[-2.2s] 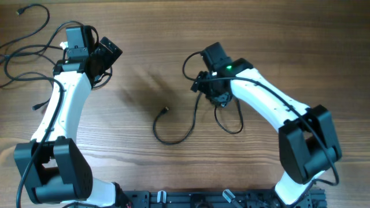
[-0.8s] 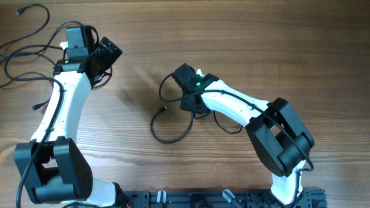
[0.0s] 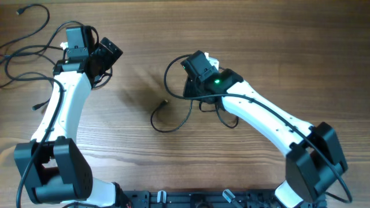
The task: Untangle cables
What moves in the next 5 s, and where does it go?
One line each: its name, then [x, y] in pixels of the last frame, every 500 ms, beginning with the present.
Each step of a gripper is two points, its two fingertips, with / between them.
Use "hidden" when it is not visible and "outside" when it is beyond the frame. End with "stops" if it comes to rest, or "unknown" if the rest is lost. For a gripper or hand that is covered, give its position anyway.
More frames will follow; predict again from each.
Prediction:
black USB cable: [194, 112] [199, 99] [205, 86] [209, 82] [212, 79] [215, 76] [215, 76] [214, 76] [219, 73] [231, 70] [235, 77]
robot's left gripper: [98, 71]/[116, 50] [140, 58]/[158, 56] [144, 59]/[165, 60] [149, 61]/[171, 63] [182, 64]/[204, 71] [200, 77]/[220, 86] [199, 78]/[212, 84] [201, 78]/[202, 78] [203, 74]/[203, 74] [212, 54]/[212, 54] [217, 58]/[217, 58]
robot's right gripper: [194, 88]/[194, 88] [212, 68]/[213, 68] [212, 67]/[213, 67] [211, 59]/[230, 71] [224, 59]/[247, 76] [243, 61]/[265, 80] [242, 61]/[263, 80] [242, 61]/[263, 80] [241, 61]/[262, 80] [230, 55]/[249, 73] [221, 38]/[237, 56]

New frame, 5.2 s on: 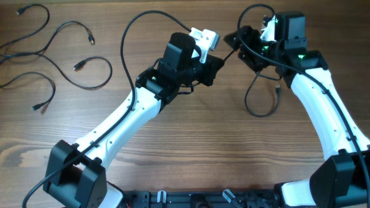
black USB cable: [237, 80] [231, 78] [224, 79] [220, 81] [216, 82] [211, 76] [189, 57] [151, 53] [63, 100] [32, 113] [30, 126]
robot's left gripper: [223, 62]/[223, 62] [215, 60]/[233, 69] [216, 57]/[231, 64] [219, 60]/[227, 64] [222, 62]/[223, 62] [221, 57]/[221, 57] [183, 31]/[183, 31] [118, 22]/[118, 22] [12, 69]/[12, 69] outside outside
robot's right gripper: [227, 39]/[238, 53] [235, 44]/[236, 44] [228, 47]/[228, 47] [222, 49]/[222, 50] [218, 52]/[218, 52] [209, 42]/[223, 60] [240, 35]/[253, 57] [242, 41]/[257, 62] stops

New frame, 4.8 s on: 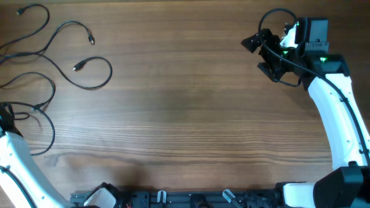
black USB cable: [28, 122] [32, 132] [35, 132] [37, 148] stops
robot's left gripper: outside outside outside outside [9, 106]/[11, 91] [96, 55]/[120, 45] stops
robot's right gripper: [243, 43]/[258, 64] [243, 43]/[258, 64] [243, 44]/[259, 65] [243, 44]/[259, 65] [243, 44]/[259, 64] [262, 67]/[286, 84] [289, 96]/[320, 112] [286, 94]/[317, 111] [286, 96]/[315, 107] [278, 102]/[305, 107] [276, 102]/[300, 108]

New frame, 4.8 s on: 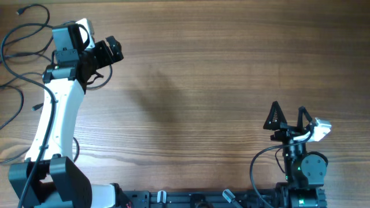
robot's left gripper: [94, 55]/[120, 45] [94, 55]/[120, 45] [94, 55]/[120, 45] [94, 55]/[120, 45] [94, 55]/[120, 45] [88, 63]/[115, 53] [91, 106]/[119, 96] [100, 117]/[129, 112] [101, 115]/[130, 113] [100, 111]/[129, 110] [99, 111]/[128, 109]
robot's right gripper: [275, 102]/[300, 107] [273, 104]/[301, 107] [267, 106]/[299, 105] stops

